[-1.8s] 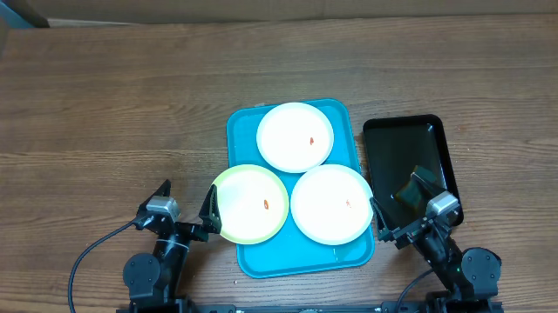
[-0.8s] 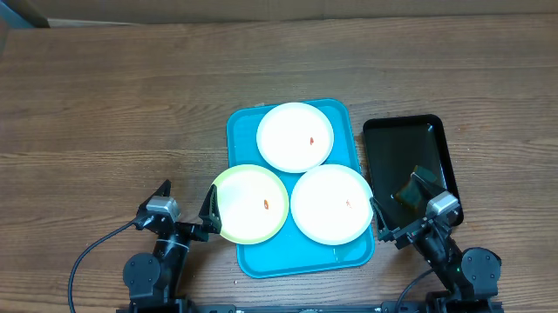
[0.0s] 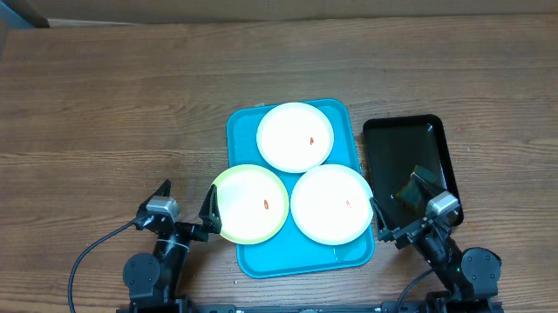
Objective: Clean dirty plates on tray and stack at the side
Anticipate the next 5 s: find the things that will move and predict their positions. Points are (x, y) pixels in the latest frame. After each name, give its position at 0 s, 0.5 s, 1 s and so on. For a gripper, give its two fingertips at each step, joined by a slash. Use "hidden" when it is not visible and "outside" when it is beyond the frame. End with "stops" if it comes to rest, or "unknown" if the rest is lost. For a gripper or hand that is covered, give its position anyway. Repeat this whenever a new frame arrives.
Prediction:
robot's left gripper: (171, 182)/(213, 186) (171, 182)/(213, 186) (171, 182)/(213, 186) (171, 182)/(213, 186) (174, 182)/(216, 188) (186, 173)/(228, 193) (185, 145)/(226, 156) (203, 159)/(236, 148) (236, 171)/(278, 189) (226, 158)/(272, 180) (225, 157)/(271, 179)
robot's right gripper: (372, 199)/(412, 176) (372, 199)/(412, 176) (372, 199)/(412, 176) (372, 199)/(412, 176) (372, 199)/(412, 176) (370, 205)/(406, 179) (393, 164)/(437, 152) (390, 150)/(433, 162) (408, 188)/(432, 199) (413, 193)/(414, 194) (420, 176)/(434, 184)

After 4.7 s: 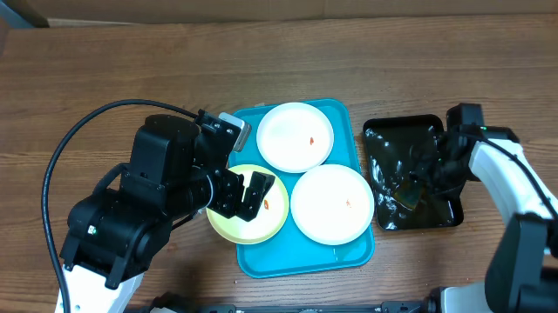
green and yellow sponge: (414, 189) (414, 186) (408, 179) (408, 186) (408, 184) (407, 186) (407, 193) (388, 172) (358, 190) (337, 194) (350, 197)
robot's left gripper: (225, 157)/(272, 180) (225, 157)/(271, 179) (225, 157)/(271, 179) (224, 157)/(271, 179) (224, 157)/(271, 179) (230, 163)/(275, 181) (259, 179)/(292, 185) (288, 176)/(304, 179) (298, 187)/(300, 188) (301, 189)/(301, 189) (304, 191)/(304, 191)
robot's right gripper: (411, 183)/(429, 193) (418, 186)/(426, 191) (407, 163)/(424, 173) (394, 189)/(405, 194) (404, 181)/(422, 188) (406, 186)/(412, 189) (409, 195)/(409, 195) (394, 177)/(394, 177) (365, 195)/(365, 195) (342, 199)/(342, 199) (359, 202)/(359, 202)

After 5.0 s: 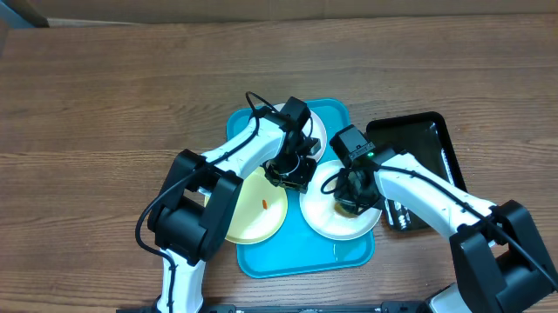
white plate: (341, 200) (345, 203) (323, 203) (326, 212) (347, 186) (373, 142) (418, 105) (423, 95) (418, 96) (341, 99) (166, 124)
white plate: (289, 137) (289, 137) (277, 139) stops
green and yellow sponge: (350, 197) (376, 205) (398, 186) (411, 184) stops
robot's left gripper: (304, 191)/(304, 191) (306, 193)/(307, 193) (289, 189)/(297, 190) (299, 187)/(304, 188) (300, 195)/(300, 195) (344, 115)/(344, 115) (389, 88)/(389, 88) (390, 87)/(390, 87) (386, 91)/(386, 91) (290, 88)/(290, 88) (126, 139)/(126, 139)
robot's right gripper: (359, 202)/(359, 202) (388, 210)/(388, 210) (410, 186)/(410, 186) (417, 180)/(421, 182) (425, 170)/(440, 178) (458, 171)/(476, 187) (456, 174)/(475, 190) stops

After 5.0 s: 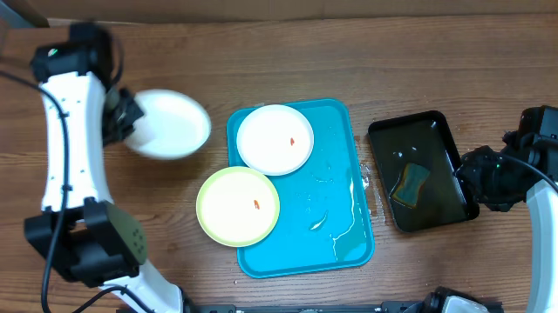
white plate: (166, 124) (140, 160) (130, 175) stops
yellow-green plate: (238, 206) (238, 206) (238, 206) (238, 206) (242, 206) (267, 208) (301, 208) (301, 211) (302, 211) (305, 211) (307, 210)
white plate: (276, 140) (276, 140) (276, 140) (276, 140) (278, 140) (288, 138) (295, 133) (294, 124) stops
green and yellow sponge: (410, 185) (410, 185) (410, 185) (410, 185) (410, 185) (410, 185) (410, 185) (411, 187) (412, 195) (413, 205) (367, 191)
robot's left gripper: (126, 139)/(126, 139) (98, 198)/(105, 192) (168, 141)/(191, 135) (192, 193)/(210, 191) (194, 214)/(206, 211) (235, 210)/(235, 210) (265, 189)/(265, 189) (263, 198)/(263, 198) (265, 199)/(265, 199) (268, 201)/(268, 201) (271, 200)/(271, 200)
robot's right gripper: (455, 178)/(474, 193) (455, 178)/(475, 193) (448, 177)/(468, 191) (428, 188)/(448, 201) (427, 187)/(448, 200) (428, 181)/(449, 194) (406, 184)/(423, 192) (410, 193)/(411, 193) (409, 189)/(427, 197) (415, 204)/(415, 204) (385, 181)/(385, 181)

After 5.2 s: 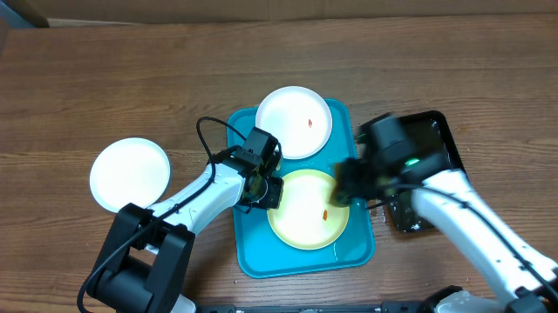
yellow-green plate: (308, 210) (306, 209) (305, 208) (303, 207) (302, 210) (332, 179) (387, 125) (414, 115) (423, 108) (409, 112) (323, 123)
green and yellow sponge: (344, 183) (358, 184) (372, 184) (385, 184) (415, 184) (415, 194) stops
robot's left gripper: (271, 200)/(271, 200) (272, 200)/(272, 200) (274, 201)/(274, 201) (265, 201)/(266, 201) (267, 197)/(268, 197) (285, 161)/(286, 161) (379, 91)/(379, 91) (396, 95)/(396, 96) (395, 91)/(395, 91) (393, 91)/(393, 91) (310, 127)/(310, 127)
robot's right gripper: (343, 188)/(343, 188) (315, 218)/(315, 218) (351, 219)/(351, 219) (398, 183)/(398, 183) (416, 187)/(427, 194) (444, 167)/(461, 181) (453, 177)/(469, 192) stops

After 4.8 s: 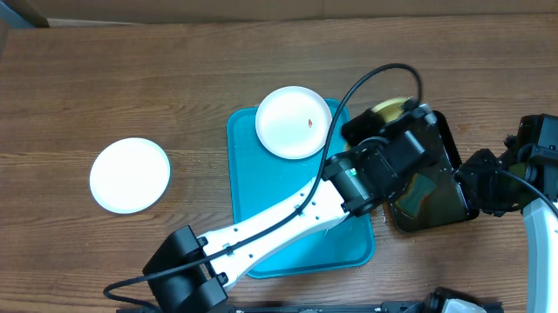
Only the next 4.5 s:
yellow-green plate: (391, 122) (221, 125) (130, 168) (129, 175) stops
white plate: (294, 123) (294, 123) (294, 123) (294, 123) (294, 123) (294, 123) (302, 153) (310, 181) stops
robot's left gripper: (366, 112)/(366, 112) (184, 125)/(184, 125) (94, 199)/(95, 197) (138, 146)/(171, 128) (250, 111)/(283, 117) (253, 129)/(266, 128) (262, 154)/(262, 154) (270, 179)/(282, 179) (261, 179)/(284, 179) (260, 172)/(289, 174)
robot's right gripper: (453, 177)/(469, 192) (453, 177)/(469, 192) (453, 178)/(469, 193) (452, 178)/(469, 193) (452, 178)/(469, 193) (452, 178)/(469, 193) (436, 172)/(454, 184) (412, 193)/(424, 200) (418, 195)/(418, 195) (419, 186)/(434, 195)

